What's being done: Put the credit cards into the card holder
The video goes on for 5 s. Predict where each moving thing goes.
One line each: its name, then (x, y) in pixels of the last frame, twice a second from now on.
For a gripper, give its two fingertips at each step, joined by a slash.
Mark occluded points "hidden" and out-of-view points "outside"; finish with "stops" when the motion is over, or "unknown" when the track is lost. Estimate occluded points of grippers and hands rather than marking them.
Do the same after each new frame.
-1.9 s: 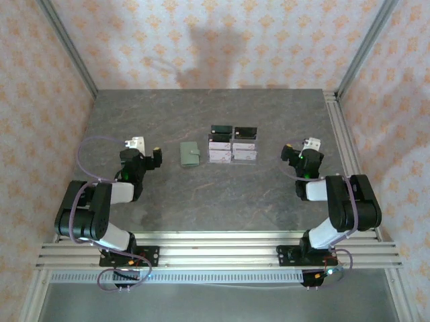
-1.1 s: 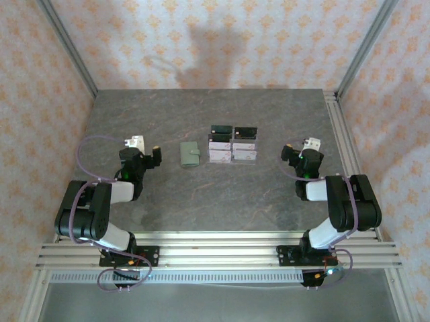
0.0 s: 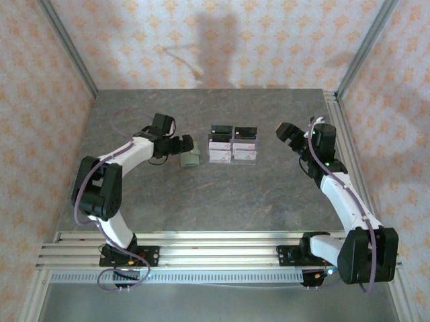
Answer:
green card holder wallet: (189, 154) (189, 154) (189, 154) (189, 154) (189, 154) (189, 154) (189, 154) (191, 154) (196, 152) (197, 154) (195, 162)
clear acrylic stand with cards: (232, 145) (232, 145) (237, 146) (247, 147) stops
pale pink credit card: (220, 156) (220, 156) (225, 157) (235, 160) stops
robot's left gripper: (168, 150)/(189, 145) (174, 144)/(196, 139) (184, 144)/(207, 142) (202, 141)/(225, 141) (171, 139)/(194, 134) (173, 157)/(187, 150) (179, 158)/(189, 152) (183, 158)/(188, 155) (188, 153)/(188, 153) (190, 164)/(190, 164) (185, 167)/(185, 167)
robot's right gripper: (281, 127)/(296, 138) (277, 140)/(296, 152) (277, 139)/(296, 152) (279, 140)/(297, 152) (275, 146)/(291, 157) (251, 156)/(266, 163) (247, 157)/(263, 164) (247, 156)/(262, 164) (244, 155)/(258, 162) (217, 167)/(233, 168) (205, 166)/(219, 166)

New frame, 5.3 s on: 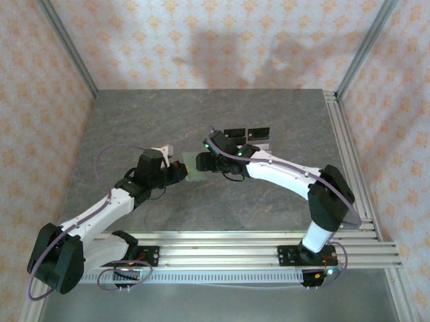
green card holder wallet: (193, 166) (197, 167) (198, 167) (199, 170) (203, 171) (209, 182) (211, 180) (213, 178) (213, 179) (211, 184) (209, 186)
robot's left gripper: (187, 169)/(187, 169) (192, 168)/(192, 168) (193, 169)/(193, 169) (193, 169)/(193, 169) (195, 172)/(195, 172) (188, 177)/(201, 174) (195, 175)/(210, 174) (198, 173)/(213, 172) (198, 174)/(212, 173) (190, 179)/(202, 178) (186, 185)/(197, 184)
robot's right gripper: (201, 163)/(216, 163) (197, 162)/(211, 162) (200, 166)/(207, 165) (214, 172)/(214, 172) (223, 173)/(223, 173) (226, 177)/(226, 177) (222, 169)/(222, 169) (222, 169)/(222, 169) (222, 168)/(222, 168) (236, 183)/(236, 183) (239, 186)/(245, 187)

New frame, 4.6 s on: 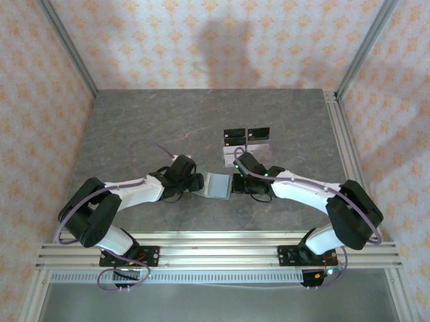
robot's left gripper: (189, 182)/(200, 181) (186, 185)/(197, 184) (182, 184)/(196, 182) (190, 166)/(204, 164) (205, 173)/(219, 173) (195, 185)/(209, 184) (198, 175)/(214, 174) (186, 176)/(203, 176) (178, 184)/(196, 186) stops
robot's right gripper: (237, 185)/(237, 185) (239, 186)/(247, 187) (240, 176)/(252, 178) (226, 179)/(233, 180) (239, 188)/(242, 189) (239, 188)/(242, 189) (230, 177)/(236, 179) (220, 178)/(230, 179) (220, 181)/(230, 182) (217, 177)/(227, 178) (216, 182)/(226, 182)

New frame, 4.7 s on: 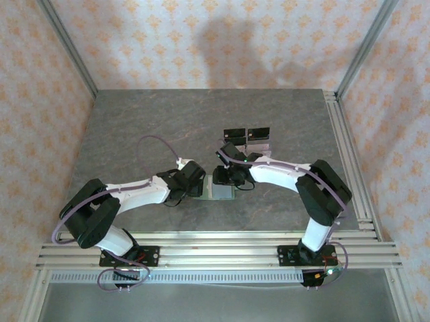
robot's left gripper: (179, 184)/(197, 185) (179, 186)/(197, 187) (177, 186)/(196, 187) (173, 183)/(192, 184) (179, 186)/(196, 188) (184, 190)/(201, 193) (186, 190)/(202, 193) (182, 186)/(199, 189) (171, 185)/(190, 186) (175, 190)/(193, 193) (177, 192)/(195, 194)
robot's right gripper: (217, 180)/(227, 180) (213, 182)/(223, 183) (207, 181)/(216, 183) (202, 183)/(212, 185) (198, 181)/(207, 184) (196, 181)/(205, 184) (195, 178)/(204, 181) (204, 172)/(214, 176) (207, 176)/(219, 178) (211, 179)/(224, 180) (203, 183)/(215, 184)

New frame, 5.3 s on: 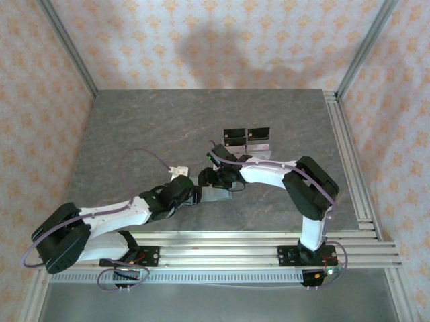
robot's left gripper: (179, 187)/(197, 189) (186, 186)/(203, 188) (186, 191)/(203, 194) (187, 189)/(204, 192) (187, 189)/(203, 191) (175, 187)/(193, 188) (173, 186)/(195, 186) (171, 175)/(194, 172) stops
robot's right gripper: (202, 183)/(213, 184) (198, 180)/(209, 182) (196, 180)/(208, 182) (199, 172)/(212, 175) (199, 176)/(211, 179) (179, 174)/(189, 179) (210, 142)/(223, 143) (231, 156)/(241, 149) (231, 158)/(238, 151) stops

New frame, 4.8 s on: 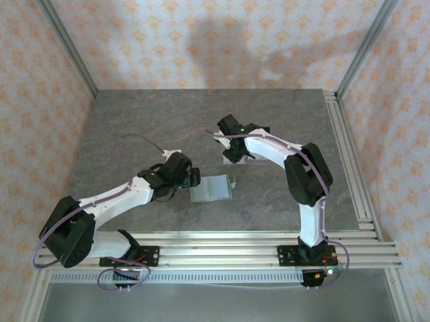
pale pink credit card: (234, 158) (232, 160) (232, 158) (234, 154) (234, 154) (234, 155) (234, 154) (233, 153) (233, 150) (232, 147) (230, 154)
robot's right gripper: (233, 157)/(238, 151) (233, 156)/(235, 154) (234, 156)/(235, 154) (239, 148)/(241, 146) (237, 151)/(240, 149) (235, 154)/(238, 151) (235, 154)/(238, 152) (234, 152)/(234, 152) (234, 151)/(234, 151) (233, 146)/(233, 146) (233, 147)/(233, 147)

